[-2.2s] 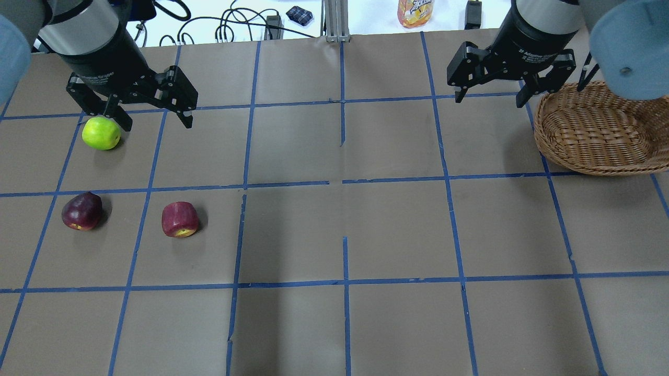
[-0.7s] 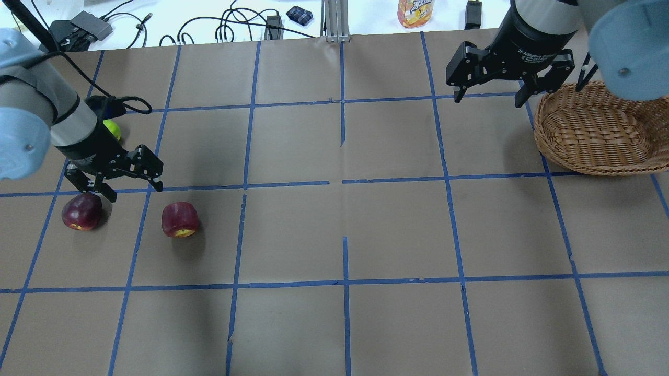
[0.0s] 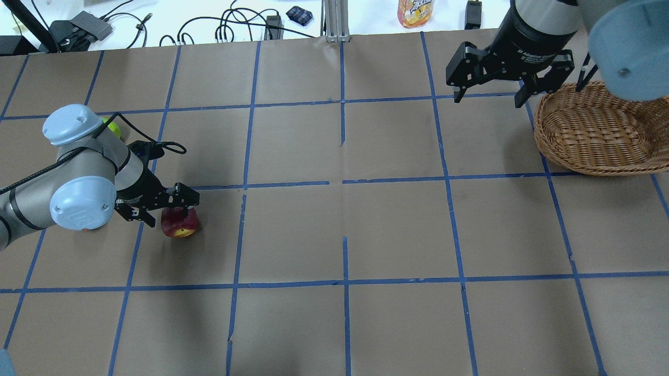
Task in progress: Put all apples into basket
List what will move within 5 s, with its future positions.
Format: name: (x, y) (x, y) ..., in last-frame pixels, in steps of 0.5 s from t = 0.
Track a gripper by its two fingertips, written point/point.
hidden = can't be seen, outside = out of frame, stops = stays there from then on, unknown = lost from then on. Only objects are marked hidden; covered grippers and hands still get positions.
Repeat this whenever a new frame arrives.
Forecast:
red apple: (180, 219) (183, 219) (197, 209) (213, 199) (266, 187) (340, 186) (363, 194) (358, 198) (353, 200) stops
robot's left gripper: (156, 224)/(192, 216) (166, 222)/(200, 214) (174, 221)/(206, 213) (177, 213)/(205, 205) (256, 187)/(285, 176) (339, 194)/(368, 183) (350, 200)/(385, 188) (290, 168)/(325, 157) (135, 174)/(176, 169) (42, 198)/(82, 193) (47, 209)/(85, 203)
robot's right gripper: (458, 98)/(514, 103) (458, 98)/(514, 103) (458, 98)/(514, 103) (458, 98)/(514, 103) (458, 98)/(514, 103) (459, 98)/(515, 103) (460, 98)/(516, 102) (459, 95)/(515, 100) (399, 115)/(449, 119) (347, 155)/(390, 154) (337, 193)/(375, 188)

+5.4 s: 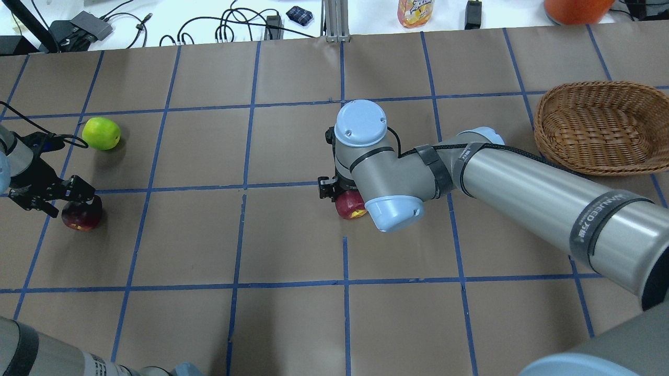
red apple: (352, 201) (376, 177) (461, 128) (569, 114) (639, 123) (651, 130) stops
dark purple apple: (83, 211) (83, 208) (107, 190) (198, 168) (302, 163) (359, 183) (355, 184) (354, 183) (364, 182) stops
robot's left gripper: (59, 214)/(94, 208) (66, 215)/(100, 209) (79, 196)/(110, 191) (180, 166)/(209, 157) (294, 169)/(326, 156) (346, 189)/(377, 179) (322, 173)/(358, 164) (225, 137)/(264, 128) (88, 122)/(126, 120) (68, 118)/(105, 123) (80, 122)/(114, 128)
robot's right gripper: (334, 198)/(369, 193) (343, 187)/(374, 183) (438, 115)/(473, 117) (562, 108)/(596, 106) (625, 119)/(655, 113) (642, 120)/outside (635, 117)/outside (575, 109)/(612, 107) (467, 131)/(508, 137) (381, 149)/(421, 159) (353, 162)/(391, 170)

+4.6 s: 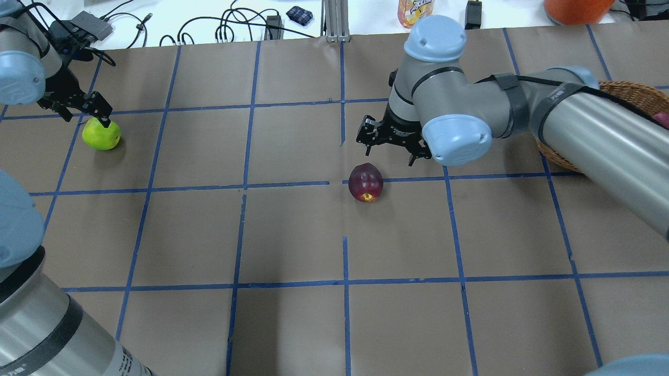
dark purple apple: (366, 182) (364, 183) (363, 183) (361, 182) (382, 164) (459, 125) (523, 121) (584, 129) (615, 133) stops
green apple: (101, 133) (101, 133) (102, 133) (102, 130) (118, 119) (173, 110) (234, 123) (303, 147) (341, 160) stops
robot's left gripper: (70, 119)/(106, 124) (82, 123)/(115, 130) (90, 130)/(122, 136) (89, 128)/(114, 133) (108, 115)/(134, 121) (197, 106)/(224, 104) (303, 121)/(332, 118) (325, 154)/(353, 149) (317, 160)/(353, 154) (257, 127)/(297, 122) (169, 116)/(217, 113)
robot's right gripper: (373, 151)/(412, 161) (352, 163)/(390, 171) (348, 177)/(384, 181) (341, 188)/(375, 190) (362, 164)/(396, 166) (490, 118)/(525, 116) (583, 120)/(616, 112) (611, 134)/(641, 125) (605, 129)/(640, 120) (533, 115)/(571, 114) (423, 121)/(464, 128)

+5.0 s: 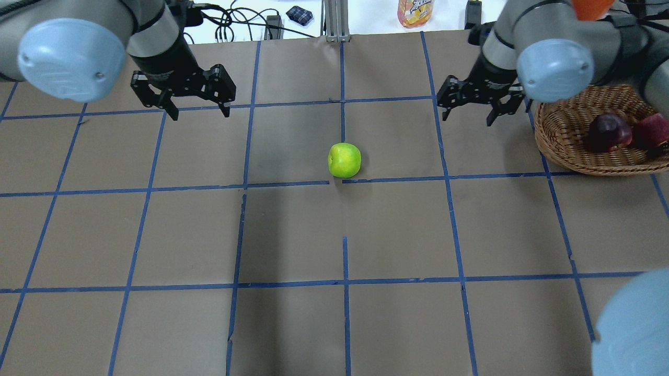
dark purple apple: (610, 133) (611, 132) (612, 132) (613, 132) (613, 132) (613, 132) (613, 132) (613, 132) (623, 135) (631, 142) (631, 142)
green apple: (344, 160) (344, 159) (345, 159) (343, 160) (346, 161) (383, 152) (464, 133) (545, 113) (599, 126) (595, 123) (595, 122)
robot's left gripper: (171, 117)/(219, 113) (151, 119)/(204, 115) (142, 126)/(197, 121) (135, 126)/(191, 120) (134, 125)/(190, 118) stops
robot's right gripper: (428, 120)/(469, 127) (349, 132)/(387, 141) (321, 149)/(357, 154) (329, 152)/(364, 152) (331, 160)/(366, 158) (336, 159)/(364, 158) (399, 124)/(429, 124) (534, 109)/(565, 106) (584, 128)/(614, 124) (585, 126)/(624, 120) (571, 104)/(617, 101)

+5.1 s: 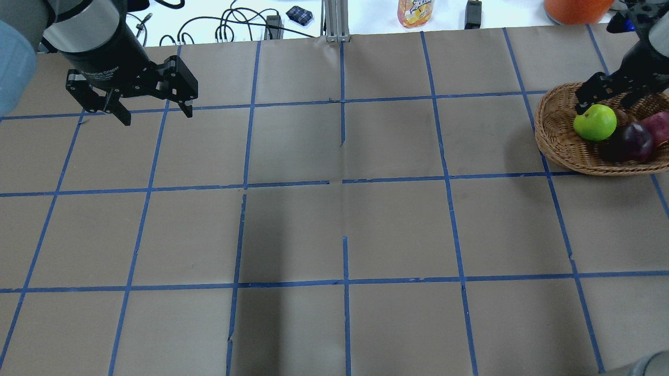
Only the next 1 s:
robot's right gripper: (561, 101)/(610, 99) (499, 110)/(557, 115) (478, 114)/(536, 118)

